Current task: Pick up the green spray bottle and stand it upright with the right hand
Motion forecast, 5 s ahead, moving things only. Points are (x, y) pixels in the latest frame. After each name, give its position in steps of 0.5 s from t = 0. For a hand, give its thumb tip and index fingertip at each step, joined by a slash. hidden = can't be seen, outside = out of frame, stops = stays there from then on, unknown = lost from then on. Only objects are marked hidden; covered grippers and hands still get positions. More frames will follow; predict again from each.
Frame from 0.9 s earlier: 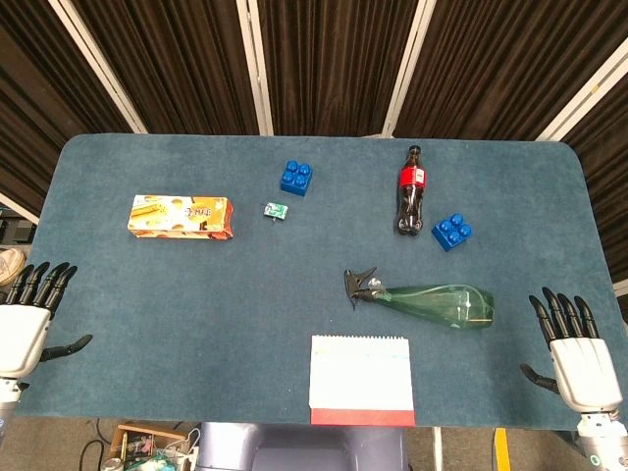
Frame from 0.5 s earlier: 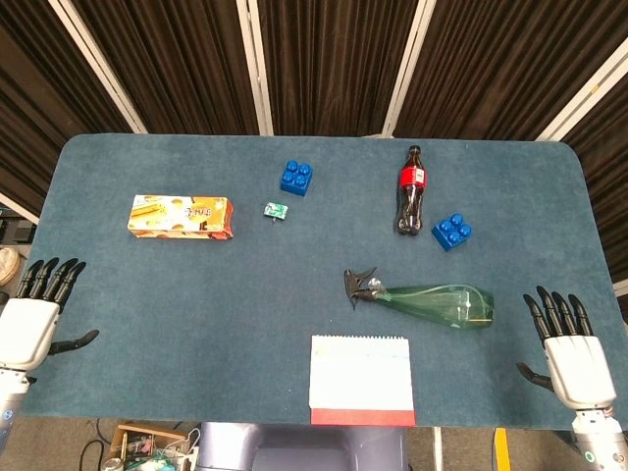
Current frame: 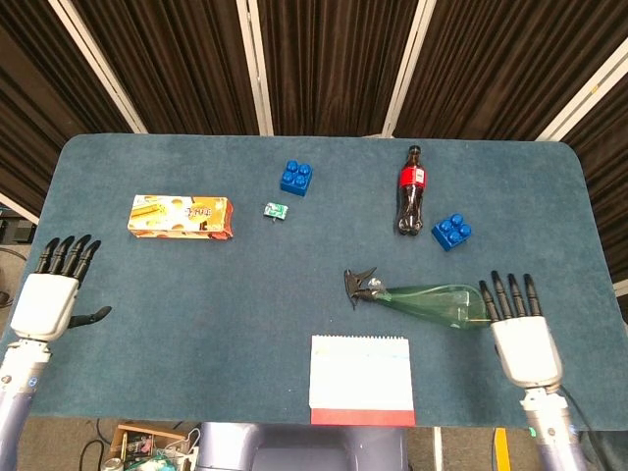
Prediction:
green spray bottle: (432, 302) (432, 302) (432, 302) (432, 301) (432, 297) (423, 288) (407, 282) (394, 274) (406, 264) (419, 268) (414, 280)
left hand: (111, 308)/(99, 241) (105, 304)/(91, 237) (101, 300)/(84, 234) (100, 298)/(83, 232) (103, 295)/(87, 231) (105, 295)/(90, 231) stops
right hand: (498, 348)/(482, 282) (429, 331)/(418, 288) (401, 316)/(390, 282) (405, 310)/(397, 277) (405, 307)/(397, 271) (399, 303)/(392, 267) (390, 301)/(381, 264) (377, 298)/(381, 253) (386, 288)/(396, 243) (398, 289)/(407, 249) (395, 299)/(403, 260)

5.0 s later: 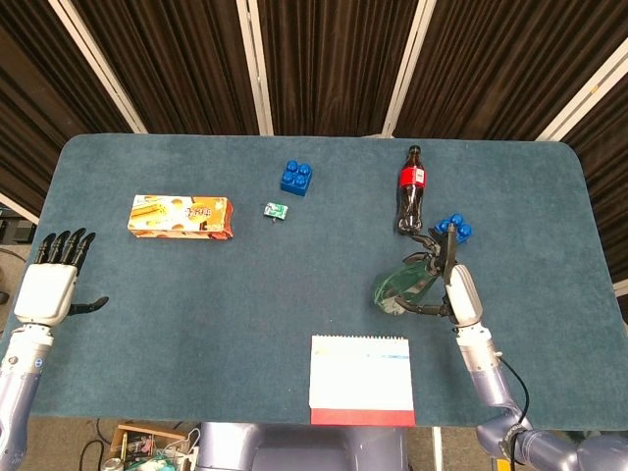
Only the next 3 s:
right hand: (395, 299)/(403, 260) (396, 302)/(404, 265) (401, 304)/(407, 267) (402, 309)/(414, 245) (408, 316)/(420, 249) (423, 313)/(433, 242) (478, 314)/(483, 246)

